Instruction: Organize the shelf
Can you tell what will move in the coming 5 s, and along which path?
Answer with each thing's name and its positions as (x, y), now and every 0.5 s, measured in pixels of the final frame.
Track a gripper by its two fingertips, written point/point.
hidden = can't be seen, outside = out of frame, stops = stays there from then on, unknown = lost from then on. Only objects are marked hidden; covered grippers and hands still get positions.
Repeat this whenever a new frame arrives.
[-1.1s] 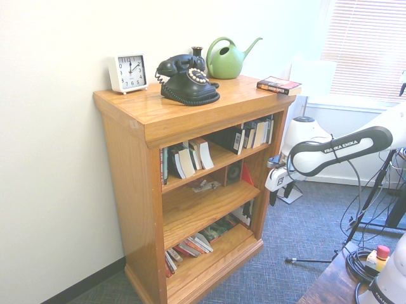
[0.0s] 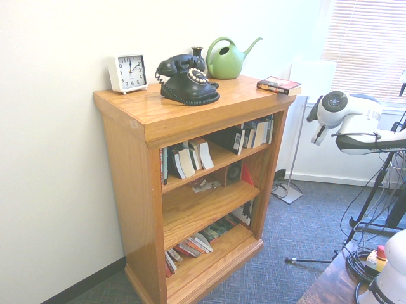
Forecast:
paperback book with dark spine: (279, 85) (279, 85) (279, 85) (279, 85) (279, 85) (279, 85) (279, 85) (279, 84) (285, 78) (306, 94) (299, 126)
gripper: (329, 120)/(319, 136) (330, 89)/(324, 108) (305, 84)/(301, 102) (293, 80)/(289, 98) (291, 78)/(287, 96) (289, 77)/(286, 94) (288, 80)/(285, 91) (286, 83)/(285, 88) (296, 78)/(294, 81) (317, 97)/(315, 100) (312, 128)/(310, 131)

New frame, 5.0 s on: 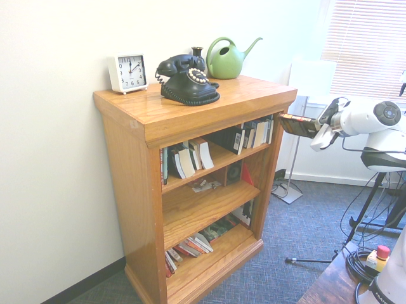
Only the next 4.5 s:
paperback book with dark spine: (299, 126) (272, 149) (252, 157) (240, 152) (233, 151) (225, 152) (218, 152) (214, 151) stops
gripper: (312, 128)/(310, 131) (285, 152)/(284, 154) (262, 160)/(261, 162) (252, 155)/(251, 157) (244, 156)/(242, 158) (235, 157)/(233, 159) (225, 158)/(223, 159) (216, 157)/(214, 159) (214, 156)/(212, 158) (220, 157)/(215, 163)

